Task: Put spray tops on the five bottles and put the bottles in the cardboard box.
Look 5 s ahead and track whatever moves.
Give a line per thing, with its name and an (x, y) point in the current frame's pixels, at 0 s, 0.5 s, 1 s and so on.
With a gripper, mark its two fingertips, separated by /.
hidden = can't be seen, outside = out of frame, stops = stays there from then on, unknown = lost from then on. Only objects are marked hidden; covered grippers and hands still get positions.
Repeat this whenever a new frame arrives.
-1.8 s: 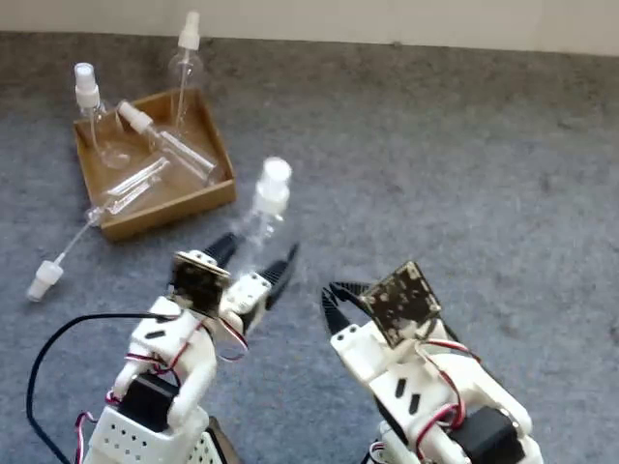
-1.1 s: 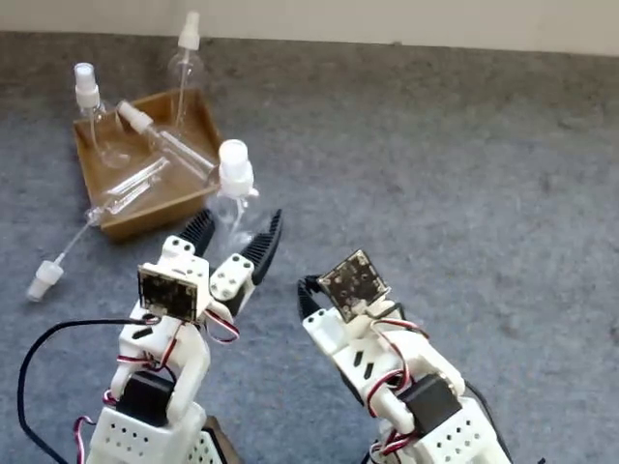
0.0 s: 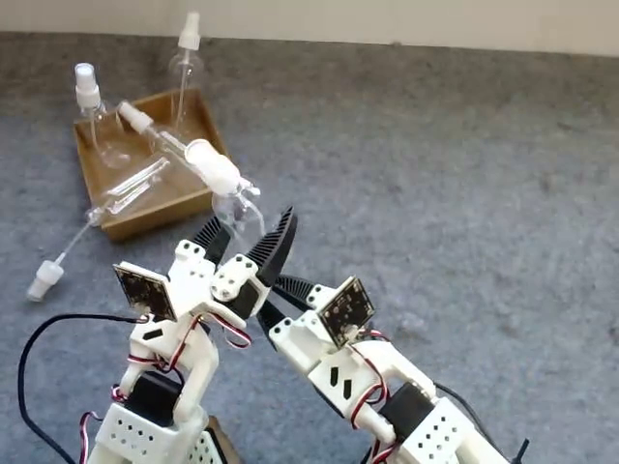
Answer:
clear plastic bottle: (241, 221) (253, 229) (253, 230) (255, 229) (256, 228) (257, 228) (262, 239) (263, 246) (263, 248) (254, 245) (211, 220)
white spray top with tube: (221, 177) (246, 186) (243, 188) (243, 190) (242, 191) (240, 194) (247, 208) (238, 227) (237, 231) (228, 229) (193, 206)
left gripper: (220, 215)/(292, 206) (234, 221)/(309, 218) (234, 222)/(309, 220) (235, 222)/(313, 219) (233, 221)/(314, 217) (232, 220)/(312, 218) (236, 227)/(312, 230) (230, 239)/(310, 241) (226, 242)/(309, 245) (215, 240)/(298, 242) (176, 214)/(252, 212)
right gripper: (250, 280)/(256, 274) (265, 272)/(272, 266) (284, 256)/(291, 251) (292, 251)/(299, 246) (282, 259)/(288, 254) (252, 282)/(258, 276) (257, 278)/(262, 273) (266, 271)/(272, 266) stops

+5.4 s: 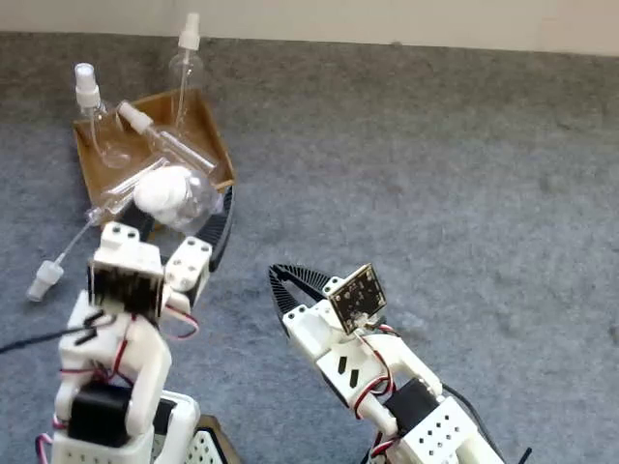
clear plastic bottle: (184, 201) (160, 135) (166, 135) (155, 140) (161, 140) (161, 145) (161, 158) (162, 170) (171, 173) (174, 176) (168, 177)
white spray top with tube: (163, 190) (152, 87) (170, 93) (142, 100) (155, 94) (156, 98) (154, 111) (156, 122) (178, 128) (189, 135) (176, 131)
clear bottle with spray top: (171, 145) (171, 145) (171, 145) (171, 145) (171, 147) (171, 148) (172, 156) (173, 162) stops
white spray top with tube: (189, 44) (189, 44) (189, 44) (189, 44) (188, 45) (188, 45) (193, 52) (197, 57) stops
white spray top with tube: (54, 269) (54, 269) (54, 269) (54, 270) (56, 275) (58, 277) (59, 281) stops
left gripper: (144, 196)/(231, 186) (138, 141)/(197, 137) (148, 155)/(203, 153) (135, 151)/(190, 147) (135, 148)/(190, 142) (136, 153)/(192, 147) (136, 161)/(190, 153) (136, 169)/(194, 159) (136, 172)/(212, 166) (136, 172)/(212, 167) (134, 173)/(205, 165)

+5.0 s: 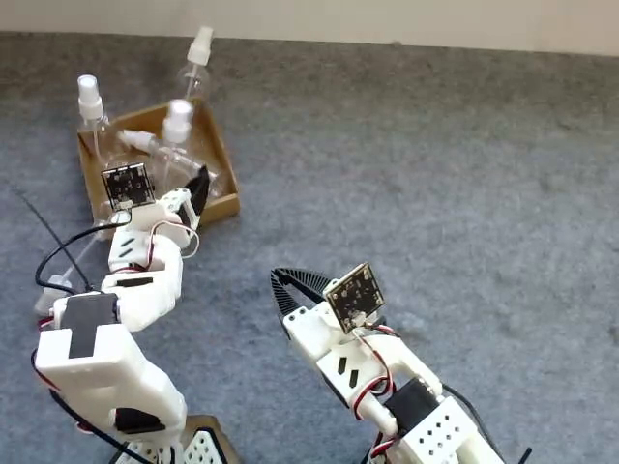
clear plastic bottle: (168, 177) (161, 169) (155, 171) (202, 163) (250, 154) (288, 162) (303, 175) (290, 201) (262, 199) (218, 115) (312, 154)
white spray top with tube: (176, 131) (144, 122) (138, 120) (191, 109) (245, 98) (287, 105) (305, 118) (285, 151) (233, 187) (163, 175) (176, 217)
white spray top with tube: (197, 57) (198, 59) (202, 65) (202, 65) (202, 65) (202, 65) (202, 65) (202, 65) (202, 65) (196, 62) (173, 51)
white spray top with tube: (59, 284) (66, 287) (64, 294) stops
left gripper: (134, 173)/(205, 165) (133, 174)/(189, 163) (128, 175)/(187, 160) (176, 171)/(236, 160) (224, 168)/(286, 160) (261, 176)/(323, 173) (275, 188)/(338, 190) (263, 209)/(329, 211) (232, 214)/(297, 215) (156, 191)/(215, 185) (138, 178)/(182, 173)
right gripper: (271, 272)/(277, 268) (271, 272)/(277, 268) (271, 272)/(277, 268) (270, 270)/(276, 266) (269, 268)/(275, 264) (278, 260)/(284, 256) (279, 259)/(285, 255) (279, 260)/(285, 256) (280, 259)/(285, 256) (280, 259)/(285, 256) (285, 257)/(291, 253)

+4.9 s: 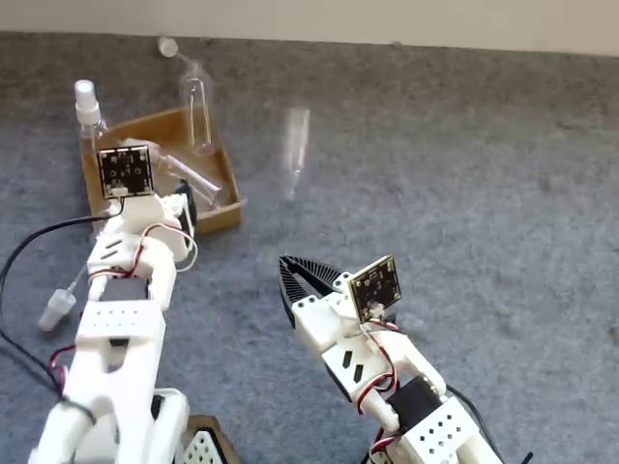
clear plastic bottle: (295, 150) (378, 169) (346, 162) (356, 167) (356, 167) hidden hidden (329, 153) (244, 99) (201, 152) (238, 184)
left gripper: (140, 184)/(185, 179) (131, 155)/(171, 148) (182, 164)/(219, 160) (247, 172)/(278, 170) (303, 171)/(375, 173) (324, 179)/(399, 180) (318, 174)/(369, 182) (308, 169)/(339, 188) (221, 115)/(255, 134) (177, 161)/(206, 190) (216, 191)/(245, 220)
right gripper: (280, 259)/(285, 256) (305, 246)/(311, 243) (435, 219)/(442, 218) (486, 226)/(490, 226) (484, 230)/(488, 230) (477, 233)/(482, 233) stops

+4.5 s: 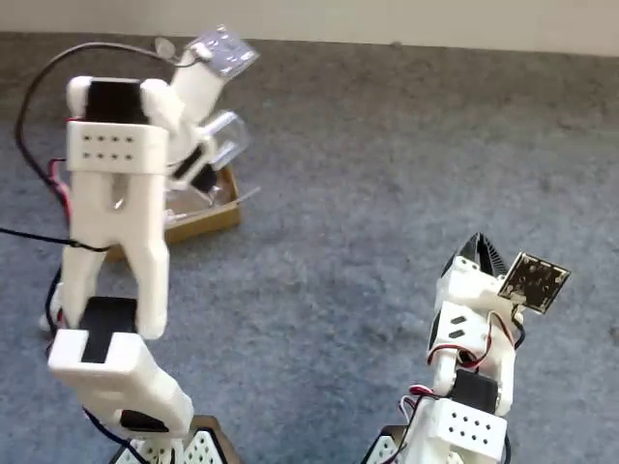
clear plastic bottle: (201, 152) (238, 184) (276, 216) (303, 249) stops
white spray top with tube: (172, 217) (172, 217) (172, 217) (172, 217) (172, 217) hidden hidden (172, 217) (172, 217) (173, 218) (177, 230)
white spray top with tube: (171, 52) (171, 52) (171, 52) (171, 52) (171, 52) (171, 52) (171, 52) (171, 52) (171, 52) (170, 53) (163, 62)
left gripper: (177, 161)/(206, 190) (216, 191)/(245, 220) (256, 221)/(283, 251) (289, 248)/(317, 282) (285, 239)/(337, 284) (243, 217)/(301, 259) (193, 198)/(254, 235) (138, 196)/(194, 227) (138, 195)/(184, 217) (139, 198)/(179, 217) (146, 213)/(179, 236)

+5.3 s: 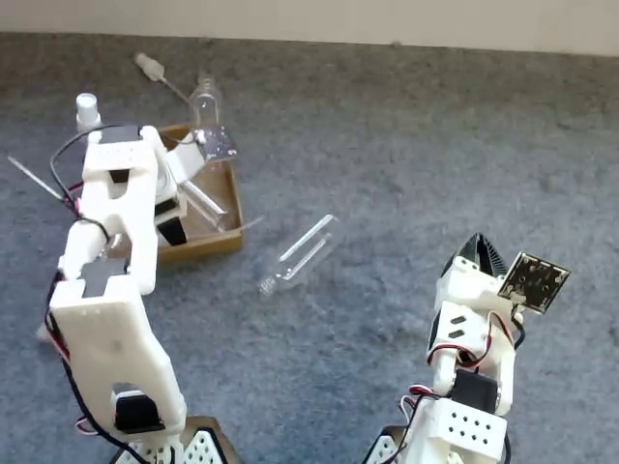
white spray top with tube: (181, 242) (181, 218) (181, 226) (178, 231) (174, 232) (170, 228) (166, 224) (164, 222) (164, 222) (162, 222) (171, 210)
white spray top with tube: (63, 309) (71, 316) (71, 316) (71, 316) (71, 317) (71, 318) (71, 319) (72, 319) (72, 319) hidden hidden
left gripper: (155, 221)/(180, 246) (164, 214)/(183, 238) (163, 206)/(172, 217) (159, 210)/(175, 232) (156, 210)/(174, 238) (154, 207)/(168, 227) (152, 203)/(162, 217) (148, 202)/(160, 221) (143, 206)/(157, 236) (144, 214)/(155, 240) (158, 208)/(167, 227)

